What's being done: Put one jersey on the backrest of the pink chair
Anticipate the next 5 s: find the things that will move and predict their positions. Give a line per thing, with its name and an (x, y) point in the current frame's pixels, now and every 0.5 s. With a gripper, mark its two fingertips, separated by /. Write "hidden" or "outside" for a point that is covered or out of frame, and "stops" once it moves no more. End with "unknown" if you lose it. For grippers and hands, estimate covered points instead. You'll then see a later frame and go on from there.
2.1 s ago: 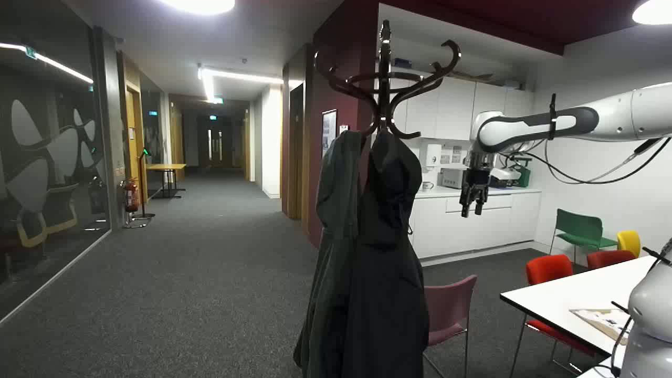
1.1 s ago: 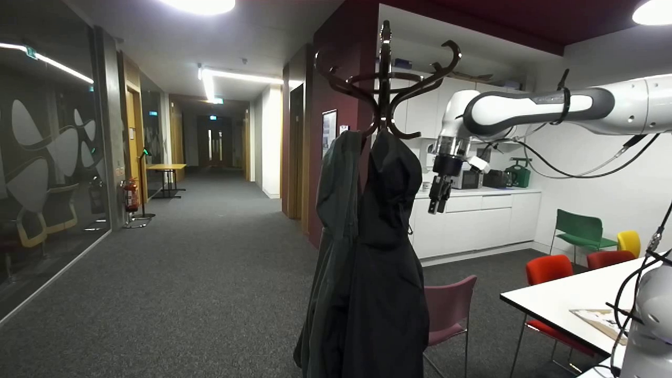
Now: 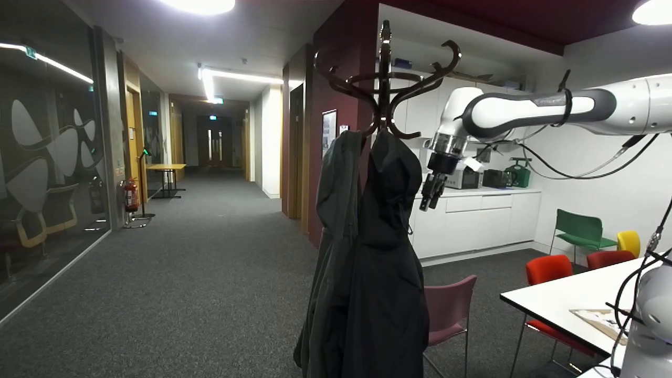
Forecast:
gripper: (430, 208)/(422, 211) (422, 204)/(414, 209) (418, 194)/(410, 202) (418, 182)/(410, 193) (419, 172)/(409, 186) (415, 164)/(401, 178) (412, 164)/(398, 176) (407, 168)/(402, 172) (408, 161)/(408, 161) (415, 152)/(415, 152) (425, 144)/(424, 144)

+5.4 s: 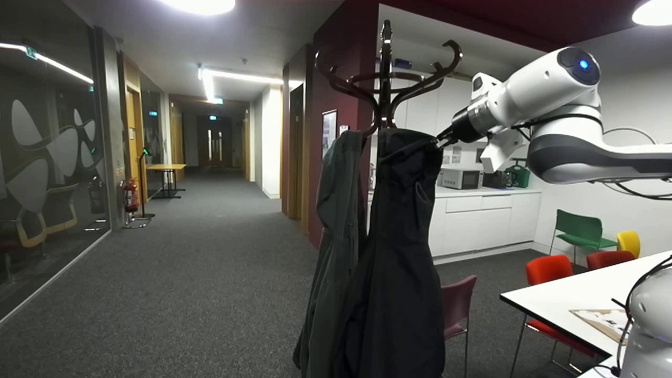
black hooded jacket: (398, 268) (398, 268) (397, 269) (400, 279) (400, 286) (399, 288) (414, 287) (434, 290) (454, 294) (472, 300) (487, 306)
gripper: (426, 146)/(425, 147) (426, 147)/(425, 147) (425, 149)/(424, 149) (418, 155)/(418, 155) (413, 171)/(413, 172) (416, 175)/(416, 175) (436, 171)/(436, 171) (461, 166)/(461, 166) (490, 168)/(489, 168) (520, 177)/(519, 177) (536, 189)/(535, 190)

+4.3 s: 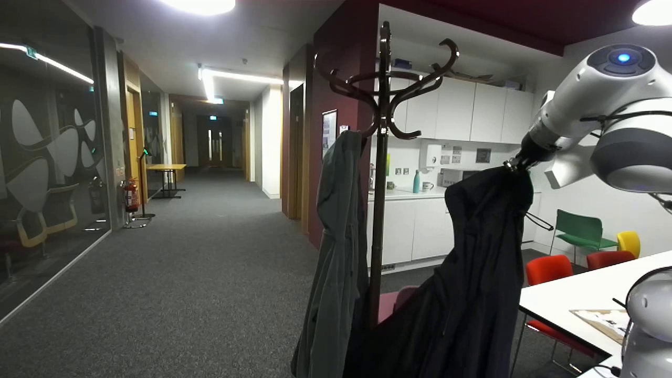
black hooded jacket: (467, 297) (483, 305) (495, 309) (498, 310) (499, 310) (507, 305) (534, 303) (553, 303) (534, 306) (520, 307) (529, 309)
gripper: (513, 173)/(513, 173) (529, 186)/(529, 186) (548, 197)/(548, 198) (551, 200)/(550, 200) (550, 201)/(550, 201) (562, 190)/(562, 190) (572, 187)/(571, 187) (570, 192)/(569, 192) (554, 193)/(553, 193) (544, 202)/(543, 202) (544, 203)/(543, 203)

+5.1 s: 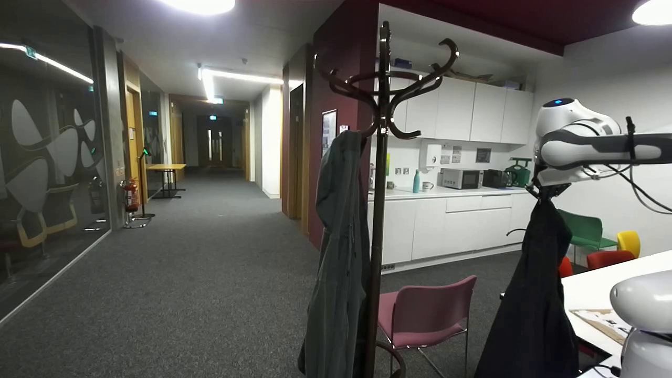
black hooded jacket: (532, 310) (522, 305) (491, 305) (492, 305) (494, 305) (492, 305) (481, 305) (470, 304) (459, 304) (453, 305) (453, 306)
gripper: (544, 206)/(544, 206) (531, 202)/(530, 202) (513, 193)/(513, 193) (505, 196)/(505, 196) (505, 200)/(505, 200) (499, 207)/(498, 207) (485, 199)/(484, 199) (469, 194)/(469, 194) (469, 199)/(469, 199) (466, 205)/(465, 205) (453, 202)/(453, 202)

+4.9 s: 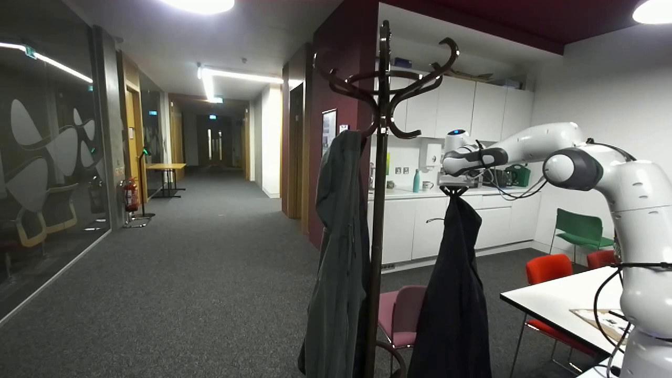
black hooded jacket: (454, 306) (453, 310) (452, 315) (452, 321) (457, 333) (460, 339) stops
gripper: (454, 202)/(454, 202) (453, 207)/(453, 207) (453, 219)/(453, 219) (456, 216)/(449, 216) (458, 205)/(441, 203) (458, 188)/(440, 186) (461, 177)/(442, 175) (465, 173)/(445, 171) (470, 170)/(450, 167) (479, 168)/(458, 164) (490, 167)/(468, 164)

